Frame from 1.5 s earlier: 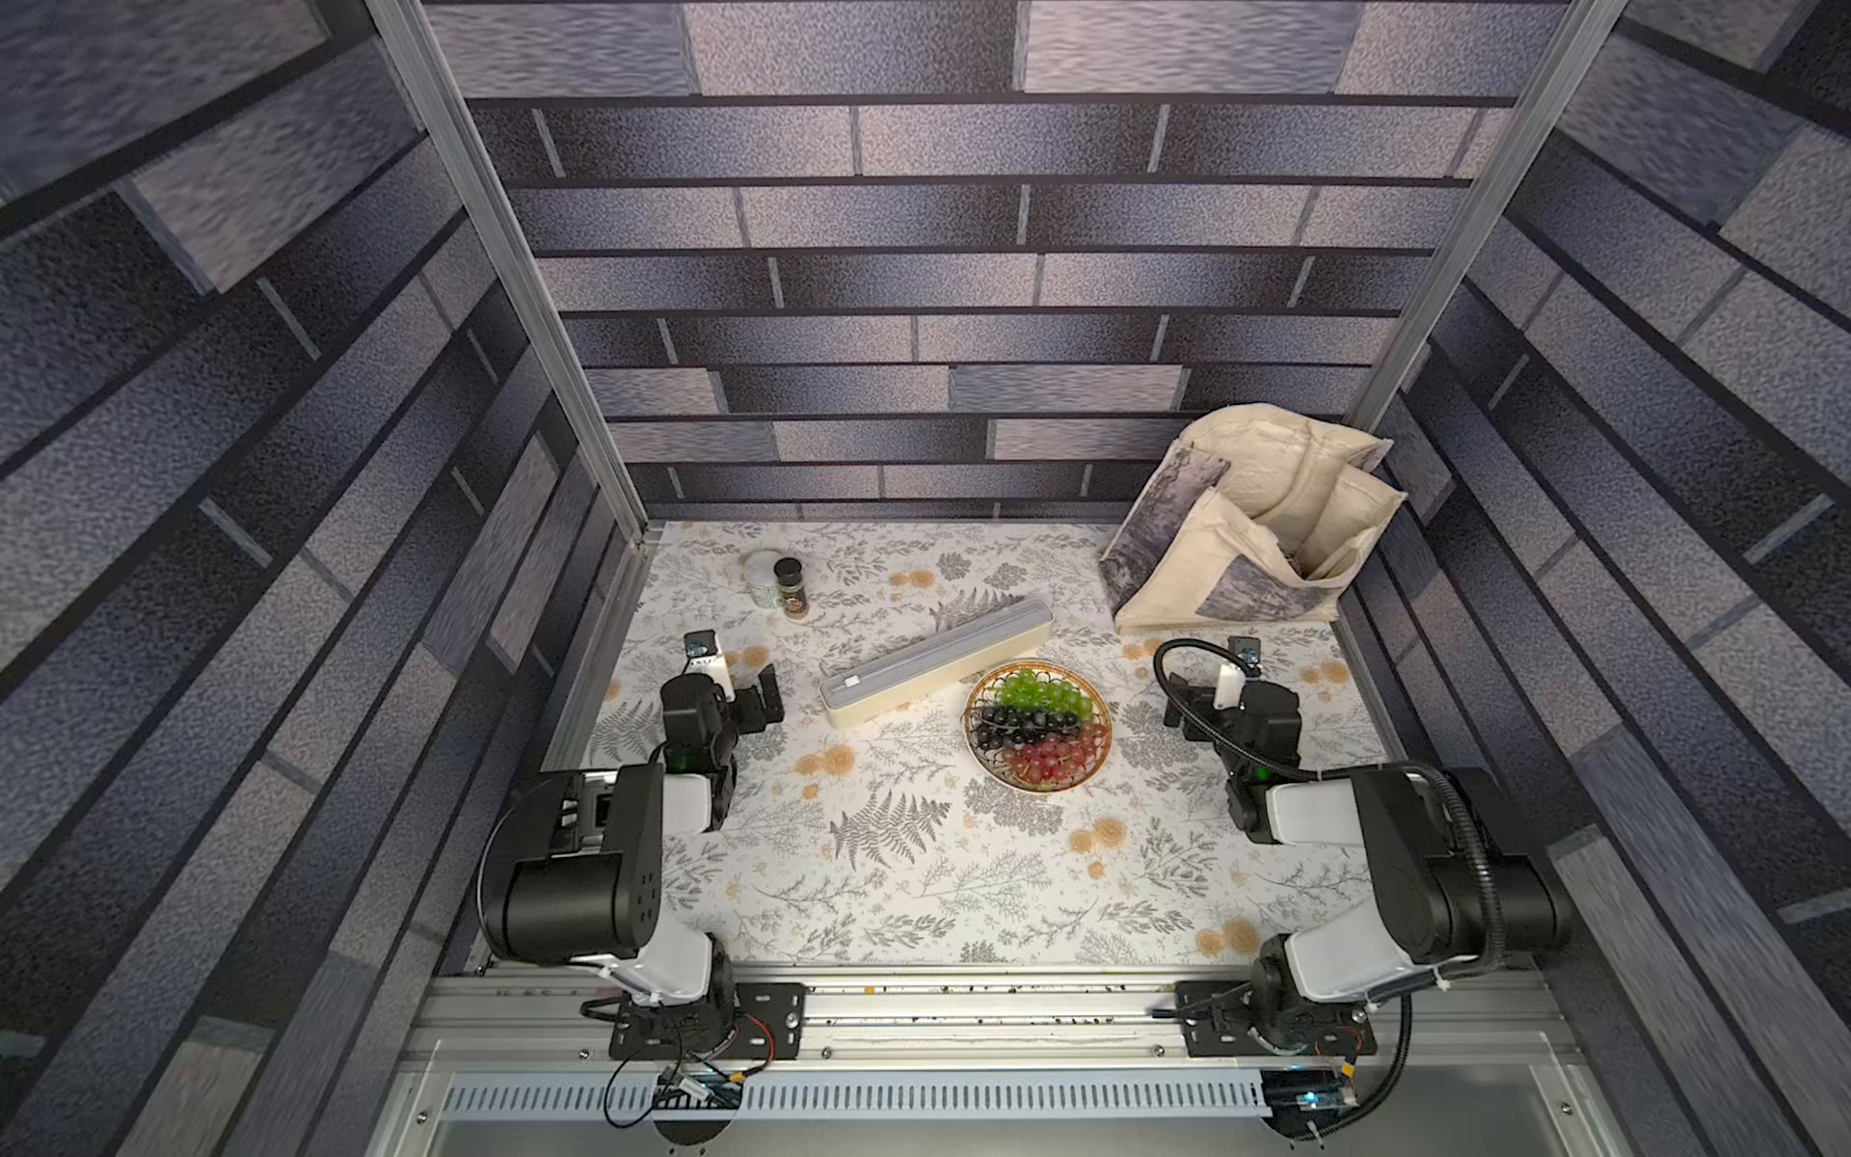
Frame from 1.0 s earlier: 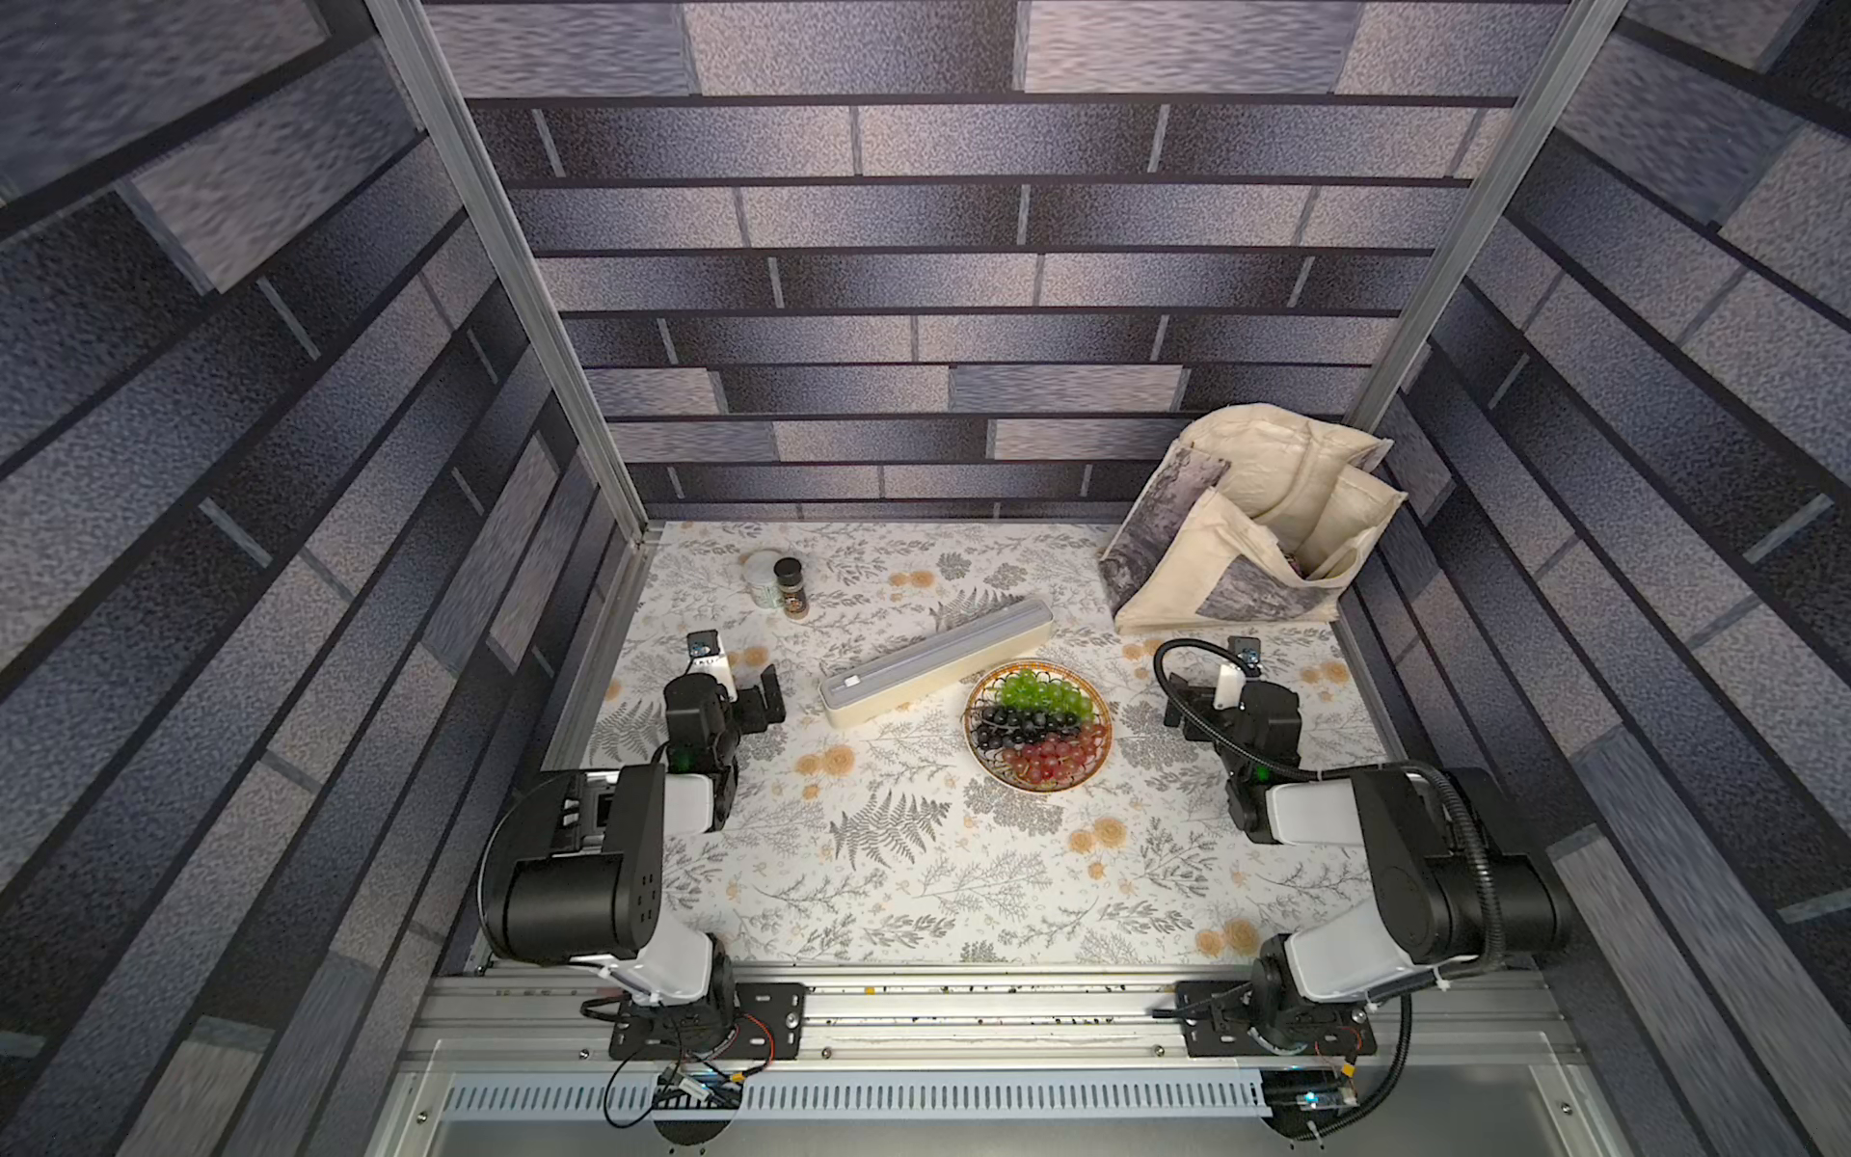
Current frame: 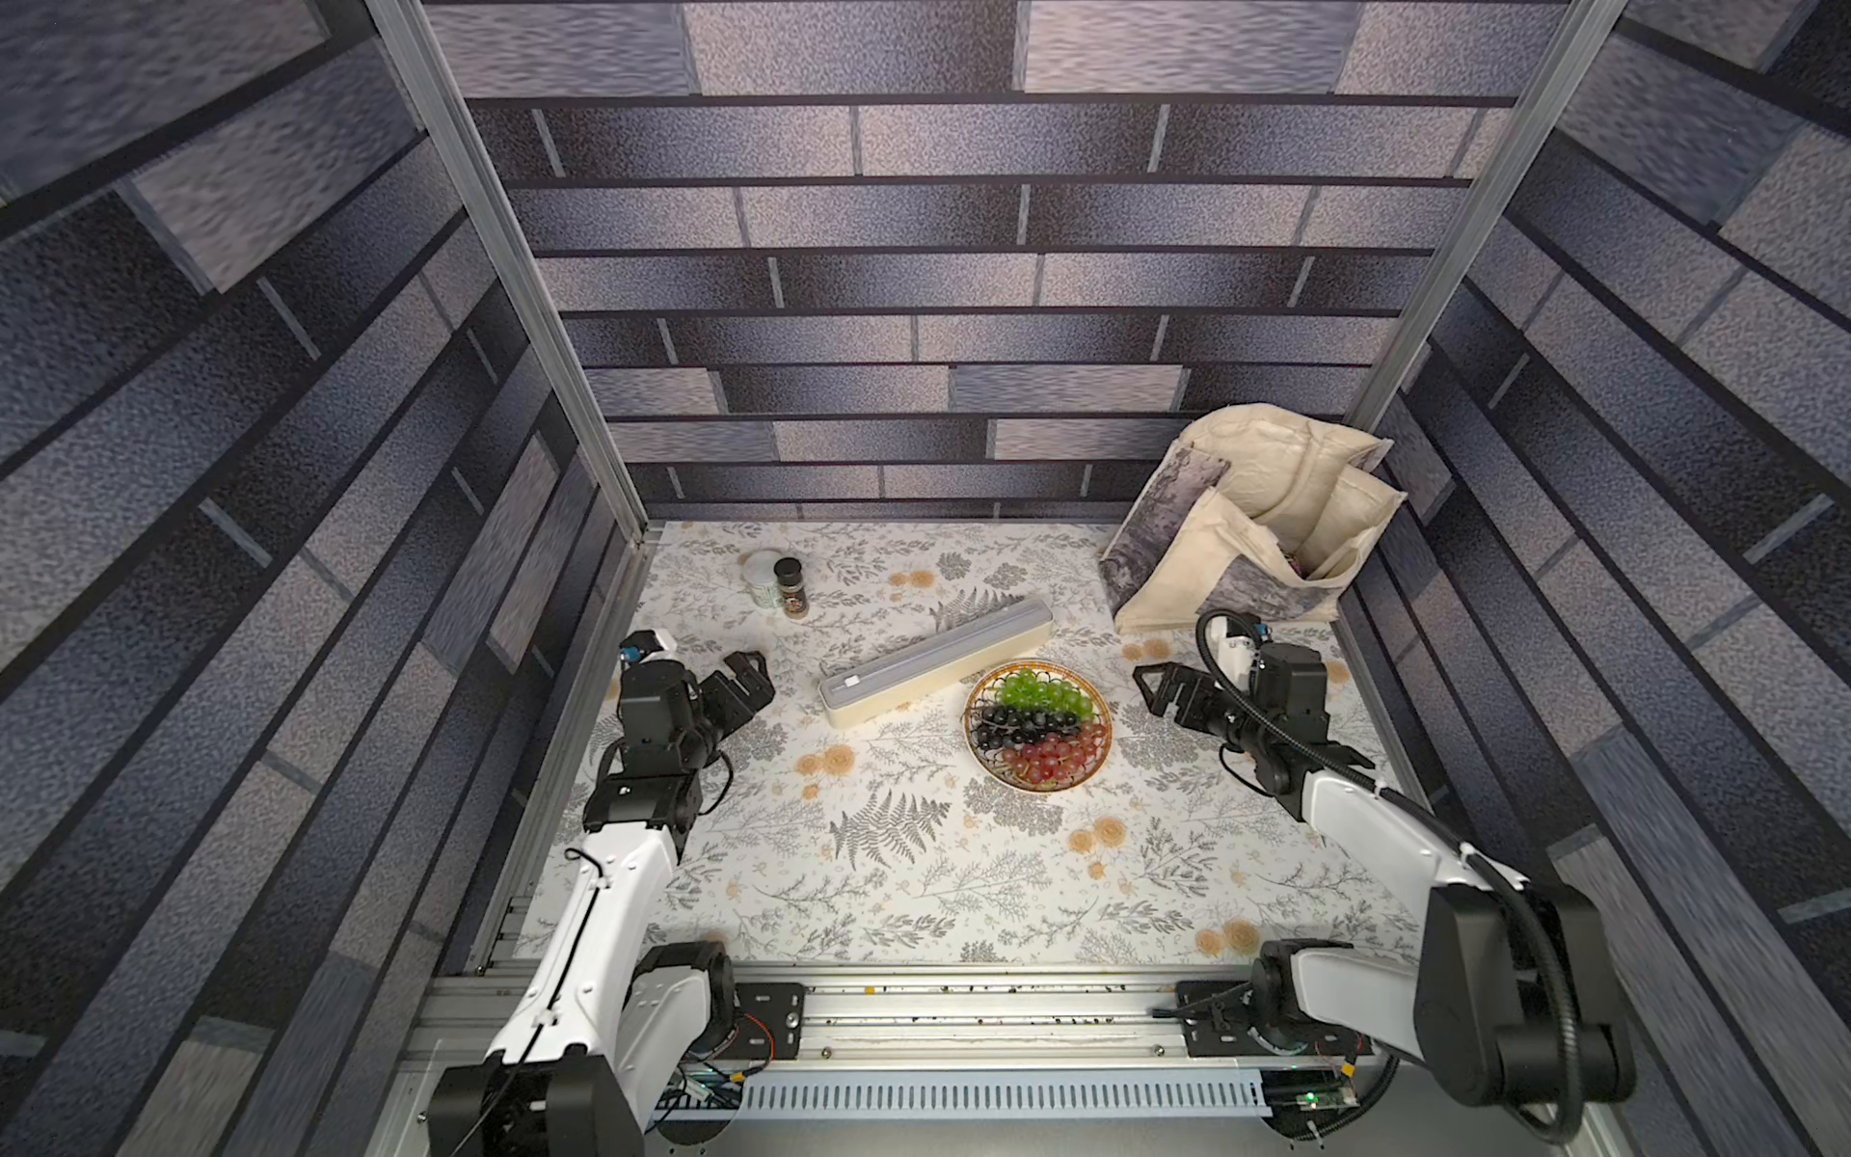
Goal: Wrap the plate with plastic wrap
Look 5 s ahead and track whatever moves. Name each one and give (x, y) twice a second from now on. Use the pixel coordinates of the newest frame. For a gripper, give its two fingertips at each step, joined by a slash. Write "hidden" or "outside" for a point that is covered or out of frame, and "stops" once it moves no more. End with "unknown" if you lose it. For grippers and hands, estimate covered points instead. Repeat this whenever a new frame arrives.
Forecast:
woven plate of grapes: (1038, 726) (1000, 738) (962, 750) stops
robot's left gripper: (706, 699)/(759, 659) (720, 744)/(765, 696) (737, 727)/(785, 687) (792, 720)/(835, 678) (839, 720)/(878, 676) (843, 709)/(882, 665) (790, 687)/(841, 654) (768, 665)/(829, 646) (760, 668)/(821, 649) (759, 663)/(820, 648) (806, 643)/(865, 662)
robot's right gripper: (1135, 672)/(1186, 687) (1075, 687)/(1106, 712) (1018, 708)/(1041, 727) (1019, 586)/(1067, 586) (989, 598)/(1033, 599) (998, 640)/(1036, 640) (1023, 630)/(1052, 607) (1007, 640)/(1016, 615) (1000, 642)/(1005, 626) (1000, 641)/(1000, 640) (1003, 623)/(1003, 623)

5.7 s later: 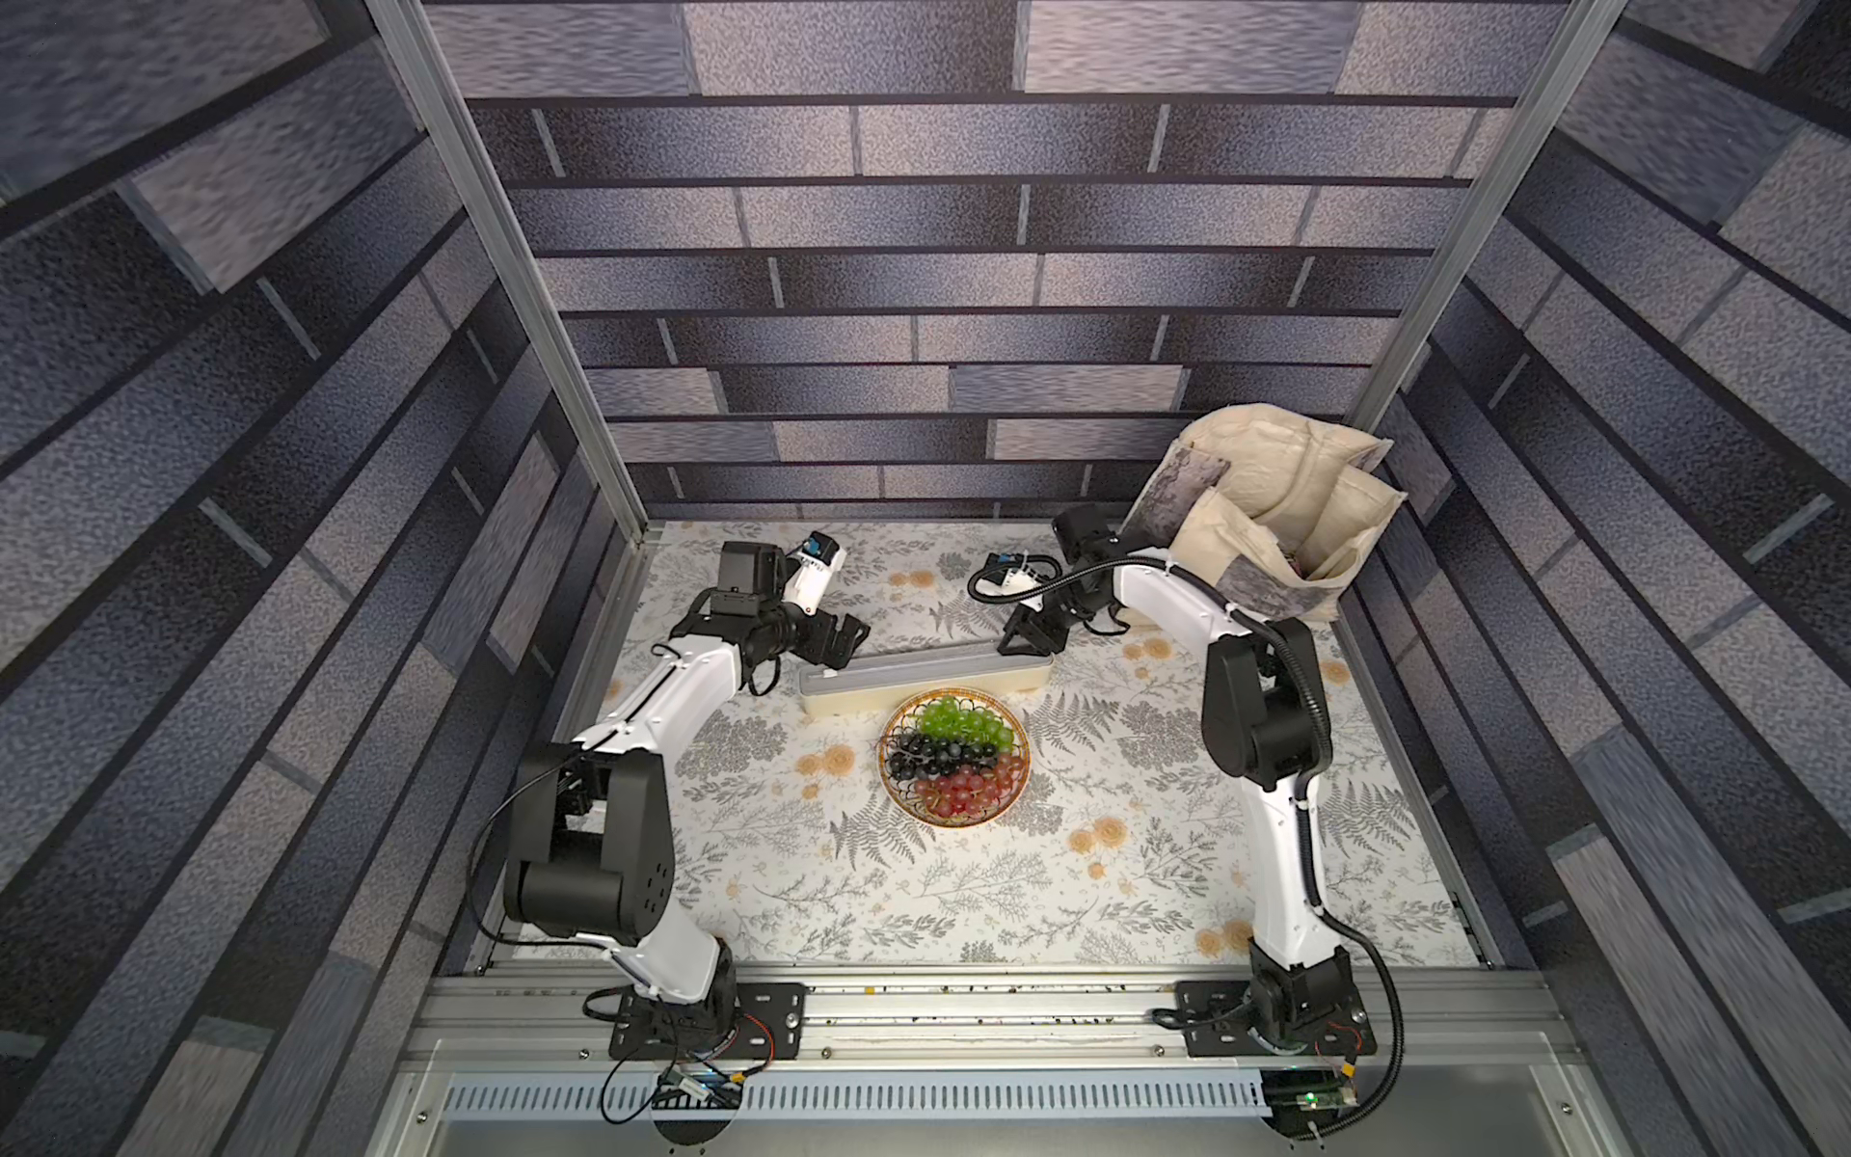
robot's left gripper: (817, 605)/(868, 631) (815, 614)/(867, 639) (822, 611)/(872, 642) (861, 604)/(897, 644) (917, 609)/(939, 644) (954, 623)/(968, 648) (968, 640)/(977, 653) stops

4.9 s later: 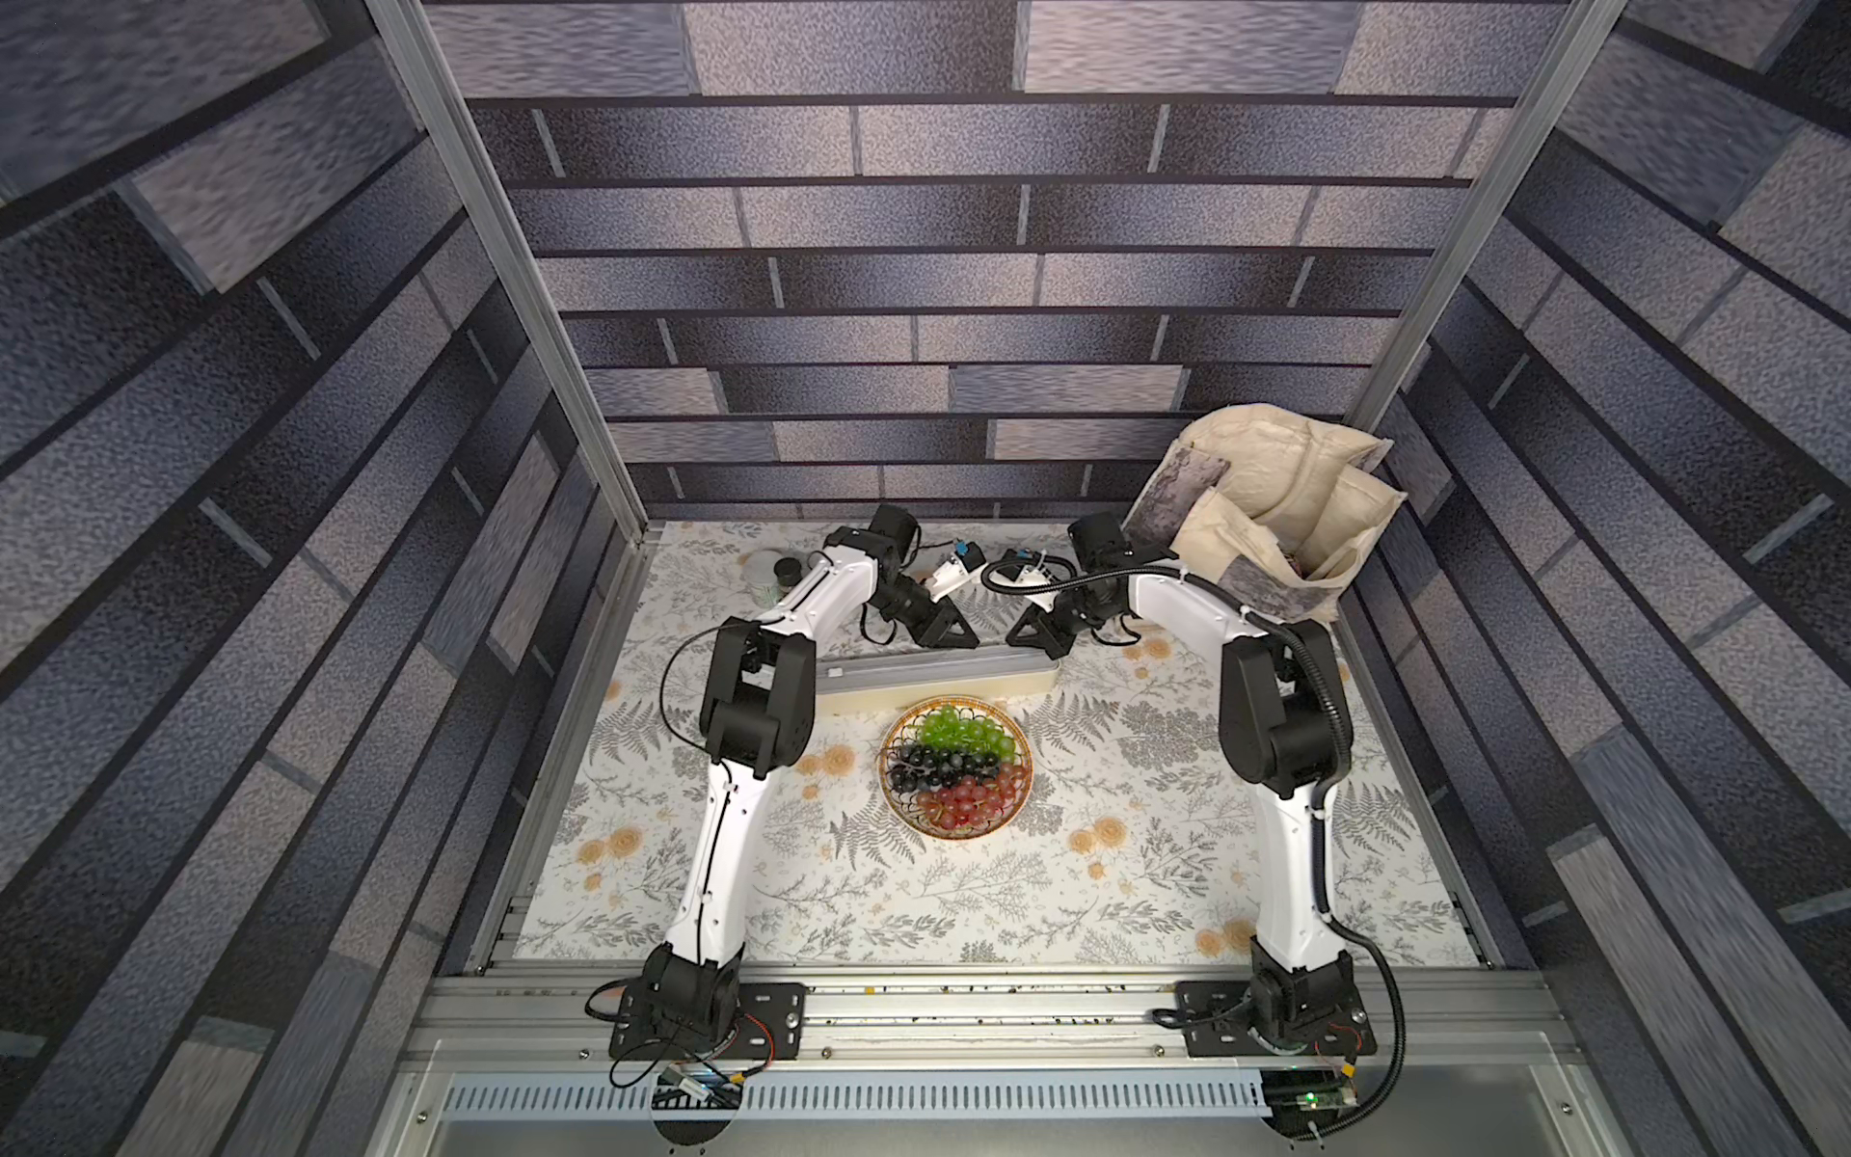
plastic wrap dispenser box: (934, 677) (934, 677) (934, 677) (931, 677) (931, 677) (931, 677) (931, 677) (931, 677) (935, 665) (938, 638) (946, 611)
clear plastic wrap sheet: hidden hidden hidden hidden hidden hidden hidden hidden (937, 639) (941, 615) (949, 585)
robot's left gripper: (973, 637)/(978, 644) (969, 633)/(981, 652) (965, 632)/(974, 645) (927, 638)/(937, 655) (907, 637)/(918, 656) (885, 641)/(895, 660) (851, 646)/(860, 665) (857, 660)/(858, 661) (859, 656)/(859, 656) (856, 607)/(857, 608) (865, 574)/(865, 574)
robot's right gripper: (1008, 642)/(1008, 642) (1007, 635)/(1007, 635) (1008, 633)/(1009, 633) (1010, 630)/(1010, 630) (1011, 629)/(1012, 628) (1012, 628)/(1012, 627) (1013, 626)/(1013, 626) (1013, 627)/(1014, 627) (1017, 601)/(1018, 601) (1025, 590)/(1026, 590) (1042, 562)/(1043, 561)

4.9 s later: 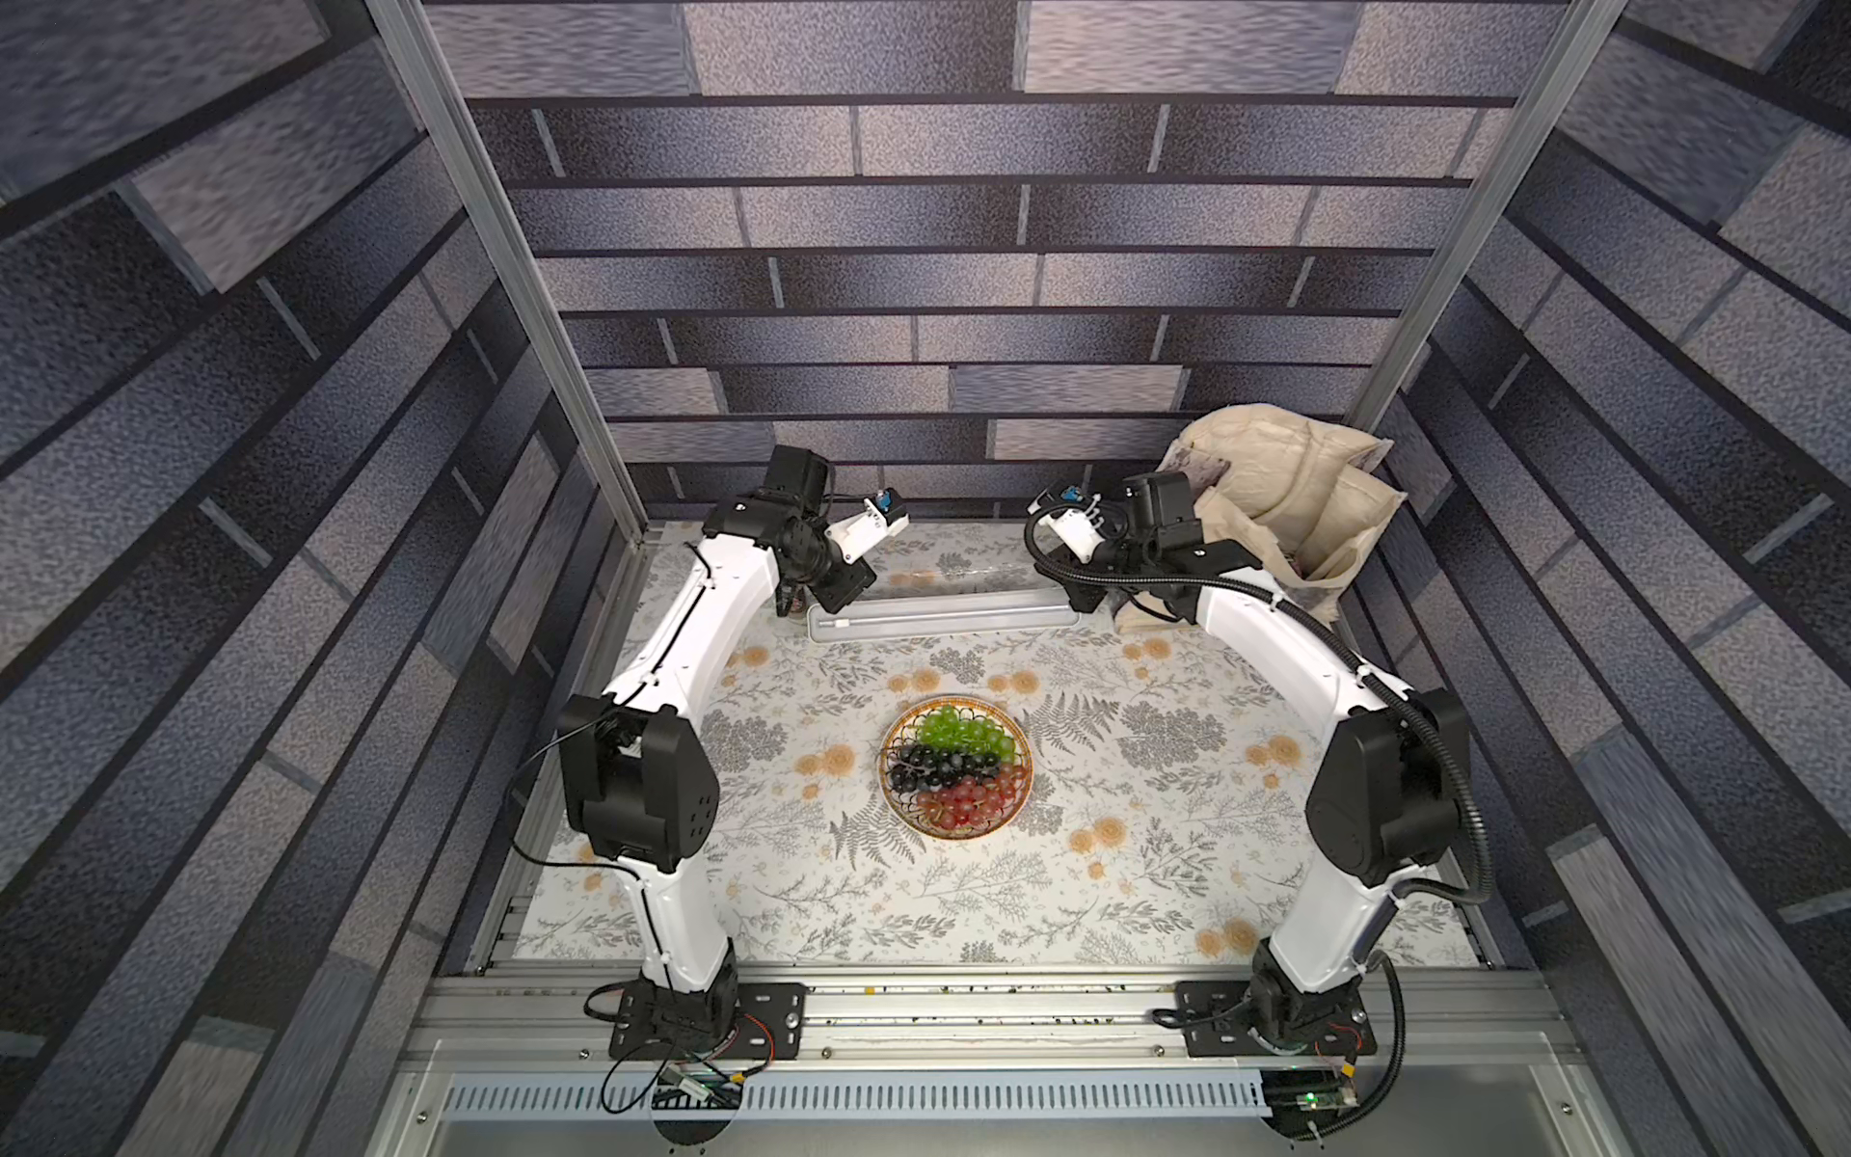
plastic wrap dispenser box: (946, 613) (948, 600) (953, 581) (958, 569) (967, 575) (966, 570) (979, 542) (982, 544) (981, 552) stops
clear plastic wrap sheet: (949, 587) (954, 574) (960, 549) (966, 531) (973, 530) (972, 524) (984, 488) stops
robot's left gripper: (863, 579)/(863, 580) (867, 558)/(868, 559) (873, 523)/(873, 524) (877, 504)/(877, 504) (881, 505)/(881, 505) (880, 496)/(880, 496) (883, 454)/(884, 455) stops
robot's right gripper: (1040, 566)/(1040, 565) (1049, 551)/(1050, 550) (1063, 519)/(1064, 518) (1072, 501)/(1073, 501) (1077, 496)/(1078, 495) (1079, 488)/(1080, 488) (1091, 440)/(1092, 439) stops

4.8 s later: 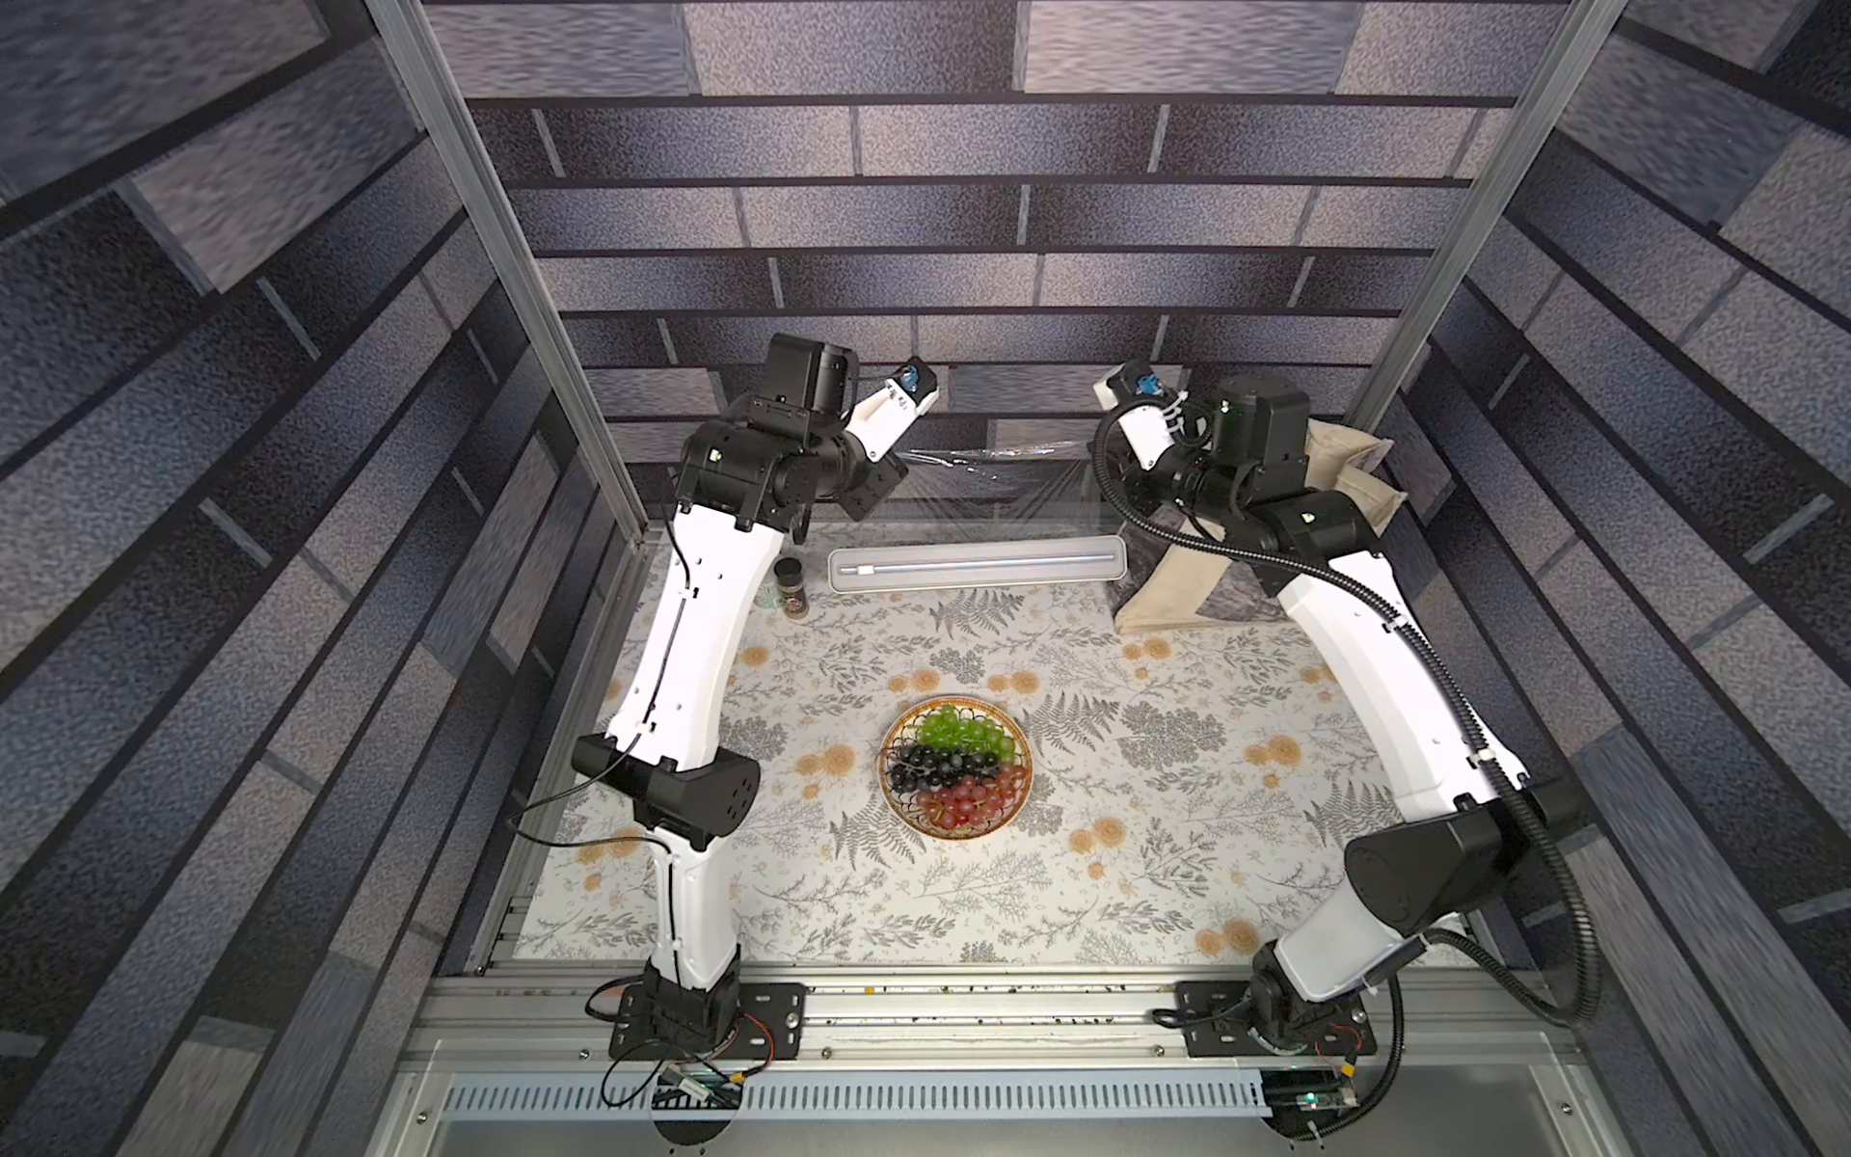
plastic wrap dispenser box: (978, 561) (978, 570) (972, 576) (969, 580) (966, 586) (966, 594) (964, 598) (963, 603) stops

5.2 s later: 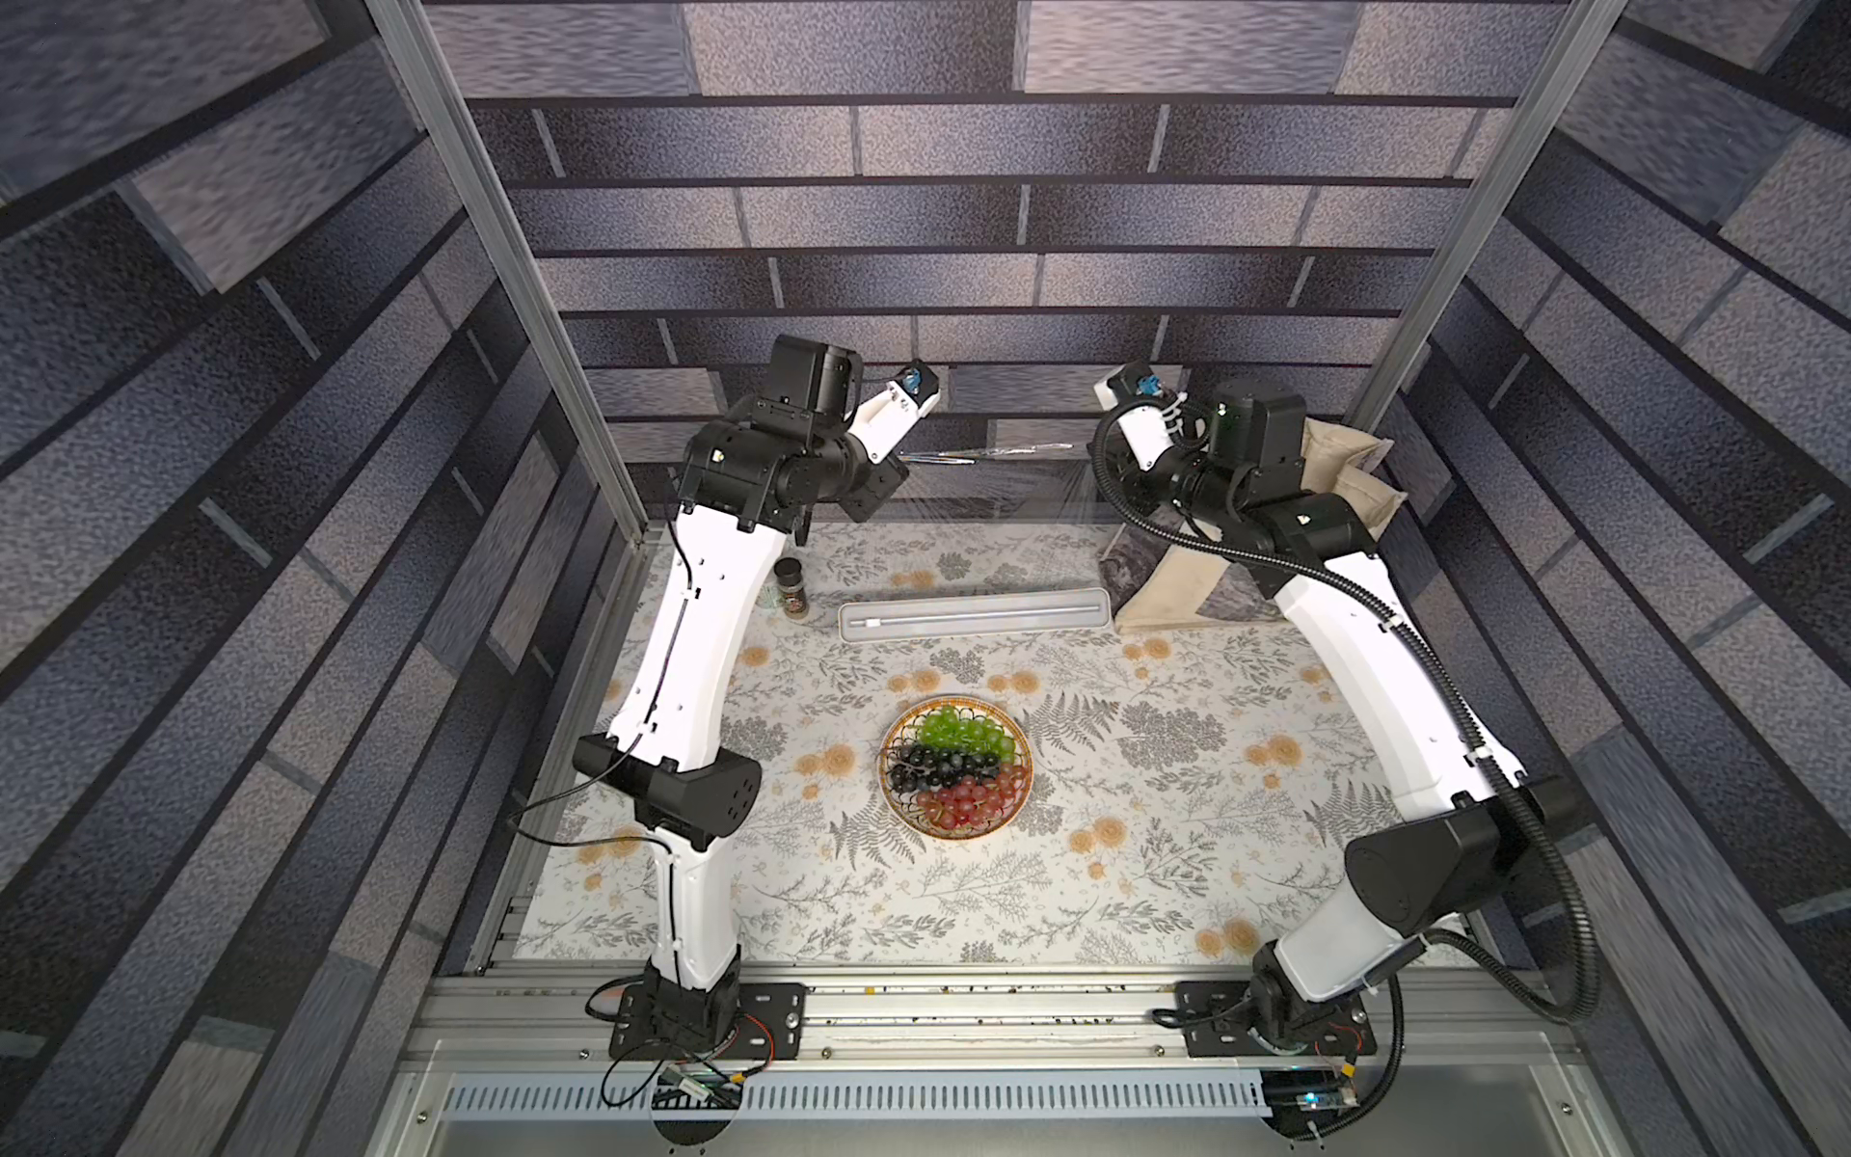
plastic wrap dispenser box: (978, 613) (983, 616) (983, 616) (958, 631) (975, 642) (980, 645) (980, 645) (980, 662) (966, 681) stops
clear plastic wrap sheet: (983, 524) (989, 524) (989, 524) (975, 536) (983, 555) (992, 584) (998, 645) (998, 714) (985, 750) (972, 770) (972, 772)
robot's left gripper: (882, 458)/(883, 459) (883, 455)/(884, 456) (882, 454)/(882, 455) (880, 459)/(881, 460) (890, 495)/(891, 496) (900, 550)/(901, 550) (916, 692)/(917, 693) (902, 781)/(902, 781) (887, 835)/(888, 835) (873, 855)/(874, 856) (879, 864)/(880, 864)
robot's right gripper: (1093, 445)/(1093, 445) (1095, 435)/(1096, 435) (1095, 435)/(1096, 435) (1087, 462)/(1088, 462) (1079, 484)/(1080, 484) (1086, 522)/(1086, 521) (1086, 654)/(1087, 654) (1093, 750)/(1093, 749) (1081, 806)/(1081, 805) (1067, 837)/(1067, 836) (1073, 853)/(1073, 853)

